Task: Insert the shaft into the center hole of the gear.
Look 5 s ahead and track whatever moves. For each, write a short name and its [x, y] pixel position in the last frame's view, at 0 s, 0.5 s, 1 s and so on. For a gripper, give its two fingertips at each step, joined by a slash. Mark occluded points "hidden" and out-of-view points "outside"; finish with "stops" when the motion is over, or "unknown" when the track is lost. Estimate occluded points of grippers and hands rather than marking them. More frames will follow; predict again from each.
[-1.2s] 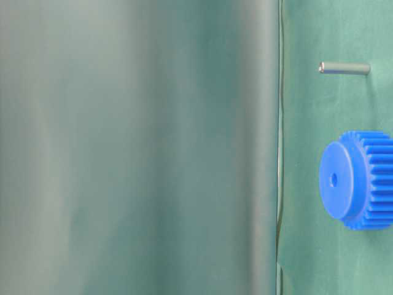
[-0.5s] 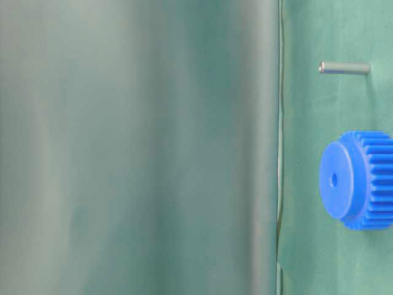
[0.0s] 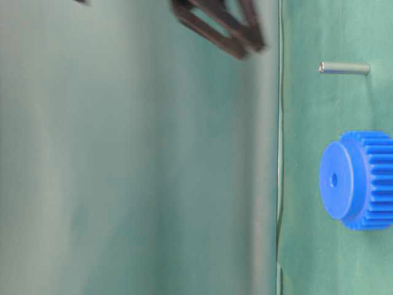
silver metal shaft: [345, 68] [345, 68] [345, 68] [336, 69] [287, 82] [279, 129] [271, 176] [294, 178] [308, 180] [311, 184] [313, 186]
black robot gripper: [262, 49]/[244, 57] [334, 67]/[308, 72] [334, 70]/[314, 73] [318, 74]/[312, 76] [268, 85]/[262, 88] [260, 133]/[255, 135] [252, 181]/[248, 182] [273, 185]/[270, 185] [289, 191]/[285, 191] [291, 194]/[287, 194] [292, 195]/[288, 195]

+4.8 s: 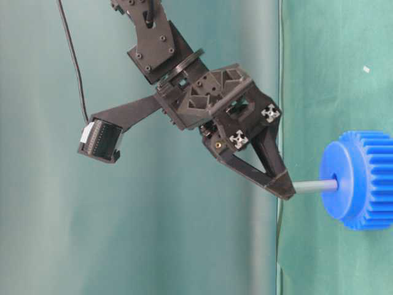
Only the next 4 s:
silver metal shaft: [313, 186] [309, 184] [301, 180] [311, 181] [311, 183] [312, 182] [314, 181] [321, 179] [321, 179]
black robot gripper: [292, 195]/[288, 195] [288, 193]/[284, 193] [280, 188]/[276, 188] [290, 191]/[286, 191] [290, 194]/[286, 194] [292, 194]/[287, 194] [293, 190]/[289, 191] [300, 186]/[296, 186] [300, 186]/[296, 186]

